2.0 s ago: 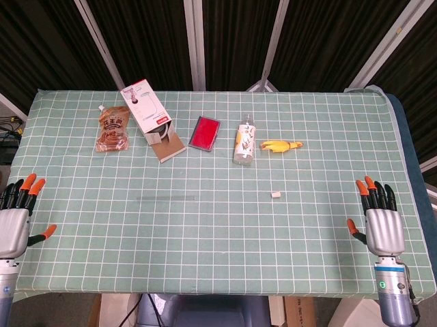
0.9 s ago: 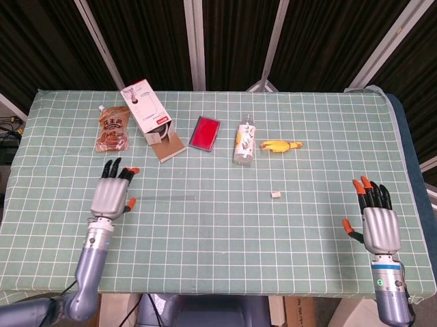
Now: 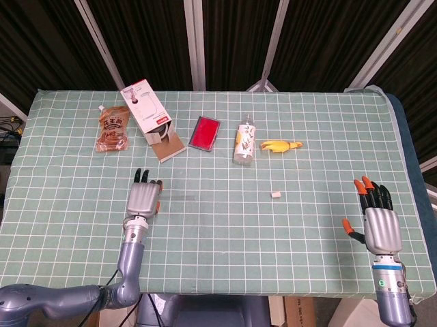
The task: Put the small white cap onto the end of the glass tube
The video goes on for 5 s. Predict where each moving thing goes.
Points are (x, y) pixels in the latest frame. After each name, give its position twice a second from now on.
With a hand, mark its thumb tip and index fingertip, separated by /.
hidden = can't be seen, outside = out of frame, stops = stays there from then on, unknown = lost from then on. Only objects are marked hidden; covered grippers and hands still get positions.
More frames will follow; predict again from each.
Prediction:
clear glass tube: (166, 198) (166, 198) (166, 198) (171, 188) (166, 171) (156, 164) (150, 161) (149, 162) (151, 164) (167, 173) (182, 184)
small white cap: (276, 195) (276, 195) (276, 195) (276, 195) (276, 195) (276, 195) (276, 195) (276, 195) (277, 193) (283, 178) (272, 171)
left robot hand: (158, 202)/(160, 190) (158, 203)/(160, 193) (159, 202)/(161, 195) (164, 192)/(167, 185) (158, 176)/(161, 168) (148, 170)/(151, 162) (142, 168)/(145, 159) (141, 167)/(143, 159) (143, 169)/(145, 161) (159, 180)/(162, 172) (175, 189)/(178, 181)
right robot hand: (344, 220)/(355, 181) (344, 219)/(356, 180) (344, 218)/(356, 179) (338, 217)/(348, 180) (311, 211)/(311, 183) (284, 204)/(281, 189) (280, 200)/(277, 188) (279, 200)/(277, 191) (280, 197)/(279, 189) (285, 183)/(286, 174) (274, 175)/(270, 166)

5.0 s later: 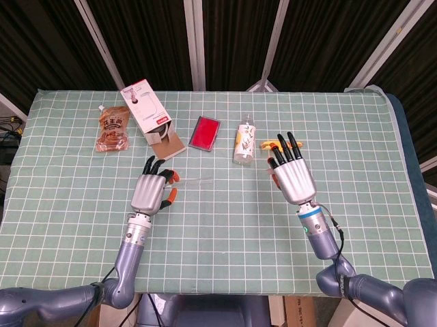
clear glass tube: (182, 184) (184, 184) (182, 185) (183, 186) (188, 189) (193, 191) (195, 191) (196, 191) (197, 191) stops
left robot hand: (175, 189)/(178, 181) (179, 190)/(180, 182) (177, 190)/(177, 182) (177, 193)/(178, 184) (183, 195)/(183, 187) (187, 198)/(188, 190) (189, 198)/(190, 190) (190, 198)/(191, 190) (191, 198)/(192, 190) stops
right robot hand: (274, 175)/(270, 166) (251, 174)/(246, 166) (242, 172)/(237, 163) (236, 173)/(231, 164) (232, 177)/(227, 168) (232, 178)/(227, 169) (231, 180)/(226, 170) (230, 180)/(225, 171) stops

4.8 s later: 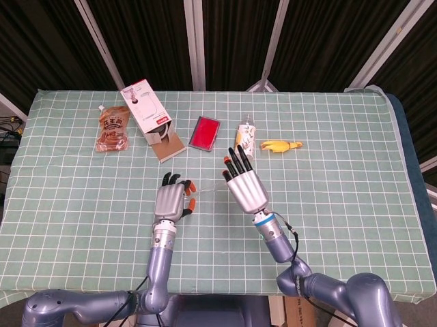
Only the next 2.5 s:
clear glass tube: (200, 191) (200, 191) (200, 191) (196, 195) (189, 200) (186, 200)
small white cap: hidden hidden hidden (226, 194) (220, 204) (217, 206)
left robot hand: (194, 198)/(195, 191) (194, 198)/(195, 190) (194, 198)/(195, 190) (189, 200)/(191, 193) (179, 207)/(183, 192) (173, 211)/(178, 185)
right robot hand: (230, 183)/(225, 173) (231, 184)/(223, 170) (233, 186)/(222, 165) (244, 187)/(228, 158) (254, 187)/(240, 154) (258, 187)/(247, 155)

